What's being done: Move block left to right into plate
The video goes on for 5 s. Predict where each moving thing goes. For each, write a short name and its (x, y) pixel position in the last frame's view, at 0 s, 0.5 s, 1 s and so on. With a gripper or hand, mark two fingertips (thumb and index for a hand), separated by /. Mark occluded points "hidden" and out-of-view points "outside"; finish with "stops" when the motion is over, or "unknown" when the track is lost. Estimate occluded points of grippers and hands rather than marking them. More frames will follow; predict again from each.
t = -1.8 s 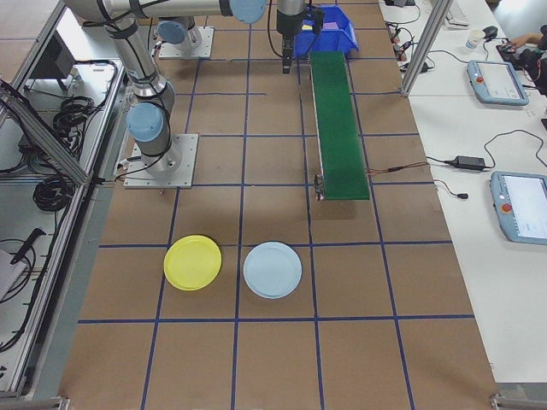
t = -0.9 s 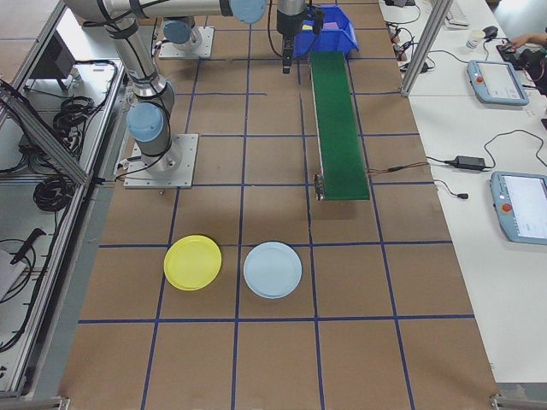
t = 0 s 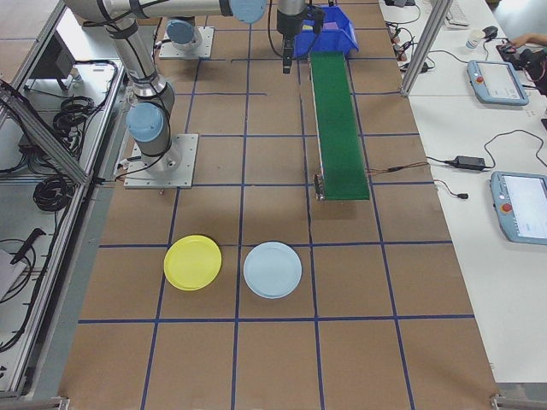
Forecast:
purple block: (330, 28) (330, 28) (330, 28) (330, 28) (334, 19) (339, 9) (340, 9) (333, 31) (329, 43) (328, 49) (327, 56)
robot's left gripper: outside/(333, 5) (334, 9)/(336, 20) (333, 18)/(335, 29) (331, 30)/(333, 36) (335, 27)/(336, 30) outside (338, 10)/(339, 13) (331, 37)/(332, 40) (324, 41)/(326, 49) (325, 33)/(329, 43) (329, 20)/(333, 30)

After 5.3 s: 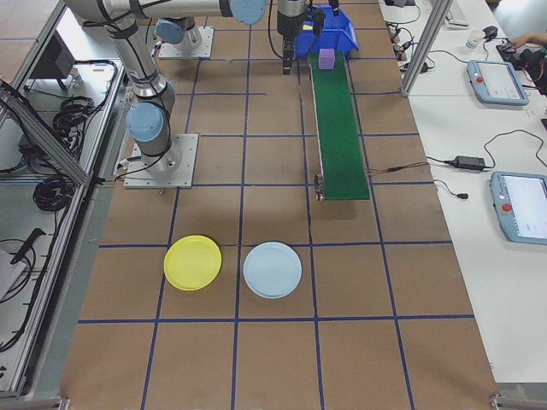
purple block: (327, 59) (327, 64) (328, 69) (329, 74) (330, 80) (331, 85) (331, 90) (332, 96) (333, 101) (333, 106) (334, 112)
robot's left gripper: (334, 3)/(338, 14) outside (318, 1)/(318, 11) (316, 9)/(314, 17) (315, 15)/(312, 23) (313, 20)/(310, 28) (312, 23)/(310, 31) (310, 28)/(307, 36) (308, 32)/(306, 38) (314, 27)/(313, 32) outside/(328, 4)
robot's right gripper: (288, 56)/(287, 74) (289, 57)/(287, 75) (290, 58)/(288, 76) (290, 58)/(288, 75) (290, 58)/(288, 75) (290, 58)/(288, 75) (290, 58)/(289, 75) (290, 58)/(288, 75) (291, 57)/(289, 75) (302, 69)/(301, 88) (330, 104)/(330, 127)

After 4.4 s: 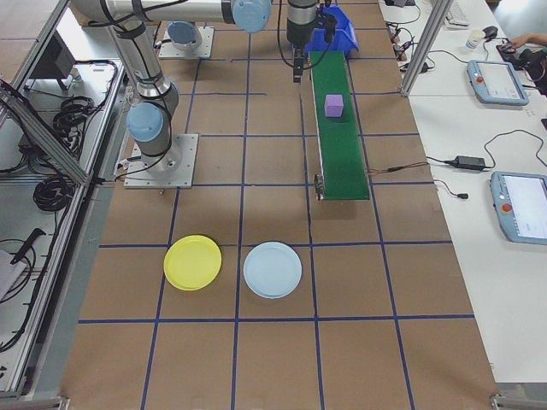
purple block: (333, 105) (334, 111) (335, 117) (336, 123) (337, 129) (338, 135) (339, 142) (339, 148) (339, 158) (339, 174) (315, 206)
yellow block: hidden hidden (332, 13) (331, 25) (329, 42) (328, 57) (329, 62) (330, 66) (331, 71) (332, 76) (333, 81)
human hand: (514, 46)/(508, 44) (514, 46)/(508, 44) (514, 46)/(508, 44) (514, 46)/(508, 44) (514, 46)/(508, 44) (516, 43)/(510, 40) (527, 22)/(527, 16) (532, 10)/(536, 3) outside outside outside
robot's left gripper: (312, 30)/(310, 35) (328, 2)/(326, 8) (331, 3)/(330, 9) (331, 30)/(329, 36) (330, 34)/(327, 44) (330, 31)/(328, 41) (326, 1)/(324, 12) outside outside stops
robot's right gripper: (298, 64)/(297, 82) (326, 98)/(326, 120) (341, 117)/(342, 140) (347, 122)/(348, 145) (347, 126)/(348, 149) (346, 127)/(346, 151) (345, 129)/(345, 152) (345, 133)/(345, 156) (340, 152)/(340, 161) (336, 173)/(337, 178) (309, 219)/(309, 226)

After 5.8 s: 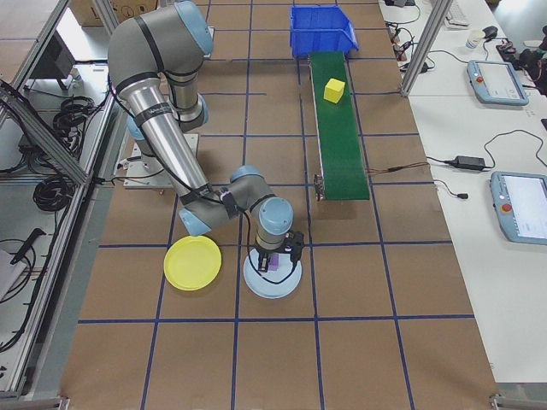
yellow block: (334, 91) (335, 96) (336, 101) (336, 108) (336, 115) (337, 121) (339, 127) (340, 133) (331, 146) (322, 160) (312, 174)
human hand: outside outside outside outside (514, 29)/(511, 31) (513, 27)/(511, 26) (513, 25)/(512, 22) (512, 23)/(512, 18) (511, 25)/(510, 19) (511, 26)/(508, 21) (510, 28)/(506, 23)
robot's right gripper: (267, 245)/(262, 271) (273, 249)/(267, 277) (311, 203)/(310, 228) (337, 150)/(335, 174) (351, 128)/(345, 151) (358, 118)/(350, 140) (357, 115)/(348, 137) (356, 119)/(348, 140) (353, 131)/(347, 147) (346, 149)/(344, 159) (325, 172)/(324, 182)

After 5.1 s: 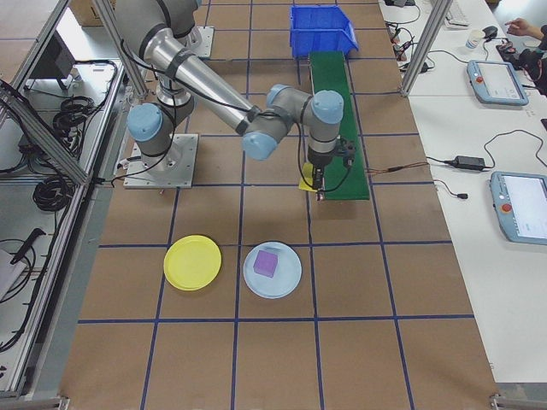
yellow block: (309, 178) (250, 219) (205, 248) (197, 250) (191, 251) stops
robot's right gripper: (314, 179)/(313, 189) (258, 216)/(257, 228) (205, 242)/(201, 256) (199, 239)/(188, 265) (210, 233)/(201, 260) (255, 189)/(252, 216) (293, 117)/(293, 137) (279, 57)/(282, 75) (279, 41)/(280, 58) stops

